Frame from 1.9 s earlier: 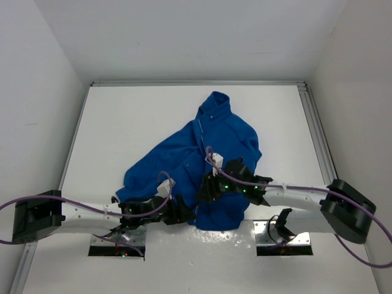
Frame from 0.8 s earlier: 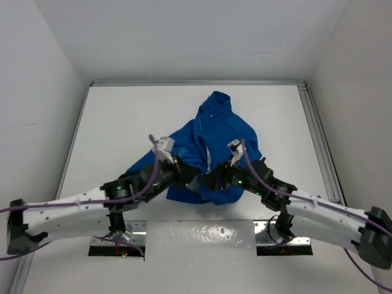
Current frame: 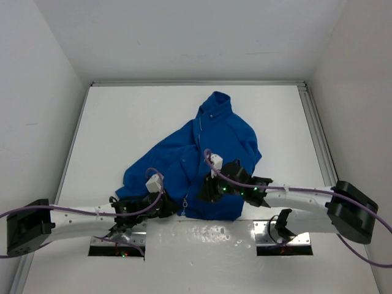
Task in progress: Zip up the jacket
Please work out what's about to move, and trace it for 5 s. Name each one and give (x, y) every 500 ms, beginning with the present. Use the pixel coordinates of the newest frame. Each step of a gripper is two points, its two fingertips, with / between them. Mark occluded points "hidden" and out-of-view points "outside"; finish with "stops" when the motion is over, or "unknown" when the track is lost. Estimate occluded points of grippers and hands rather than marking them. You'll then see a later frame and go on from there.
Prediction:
robot's right gripper: (196, 197)/(197, 196) (190, 209)/(197, 206) (185, 204)/(189, 204) (187, 202)/(192, 202) (190, 201)/(194, 200) (191, 202)/(194, 201) (193, 202)/(195, 201) (191, 202)/(196, 200) (189, 203)/(194, 200) stops

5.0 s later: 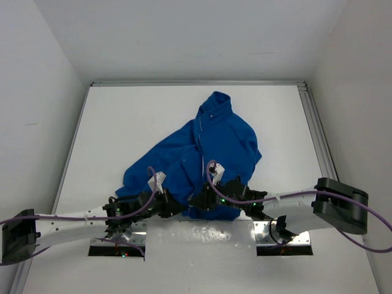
robot's left gripper: (185, 205)/(185, 205) (185, 206)/(185, 206) (185, 206)/(185, 206) (187, 204)/(192, 205) (189, 201)/(189, 201) (186, 200)/(186, 200) (185, 202)/(185, 202) (179, 208)/(179, 208) (176, 213)/(176, 213) (174, 208)/(174, 208) (178, 184)/(178, 184)
robot's right gripper: (190, 201)/(191, 200) (190, 204)/(192, 202) (191, 203)/(191, 203) (189, 201)/(189, 201) (192, 194)/(192, 194) (188, 183)/(188, 183) (192, 180)/(192, 180) (203, 148)/(203, 148) (179, 188)/(183, 185) (189, 192)/(197, 189) (191, 173)/(202, 168)

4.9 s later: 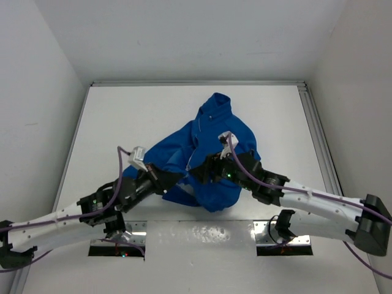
robot's left gripper: (182, 174)/(182, 174) (168, 206)/(168, 206) (169, 207)/(175, 206) (175, 207)/(177, 206) (178, 203)/(178, 203) (178, 204)/(178, 204) (178, 204)/(178, 204) (178, 204)/(178, 204) (178, 204)/(178, 204) (175, 198)/(175, 198) (162, 176)/(162, 176)
robot's right gripper: (189, 170)/(201, 165) (198, 187)/(198, 187) (184, 201)/(186, 199) (181, 200)/(184, 199) (182, 199)/(188, 197) (185, 197)/(189, 195) (185, 194)/(186, 193) (186, 195)/(187, 195) (186, 197)/(186, 197) (188, 181)/(188, 181) (191, 147)/(191, 147)

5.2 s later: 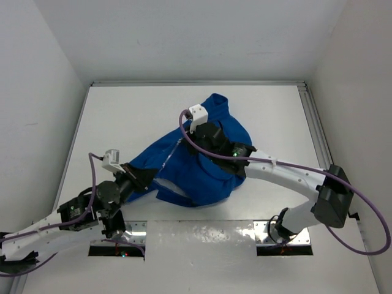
blue jacket: (196, 159) (197, 150) (198, 151) (198, 152) (197, 152) (197, 152) (195, 150) (186, 133) (200, 137) (203, 152) (203, 154)
robot's left gripper: (155, 169)/(155, 169) (134, 156)/(134, 156) (181, 166)/(196, 168) (185, 147)/(201, 145) (196, 145)/(209, 141) (200, 138)/(200, 138) (169, 131)/(169, 131) (129, 101)/(129, 101) (140, 113)/(140, 113) (147, 121)/(171, 115) (136, 149)/(155, 147)
robot's right gripper: (187, 135)/(187, 135) (244, 104)/(244, 104) (219, 138)/(219, 138) (213, 144)/(213, 144) (213, 150)/(213, 150) (215, 151)/(215, 151) (217, 118)/(217, 118) (260, 66)/(260, 66) (283, 74)/(283, 74) (249, 100)/(271, 104) (238, 154)/(253, 153)

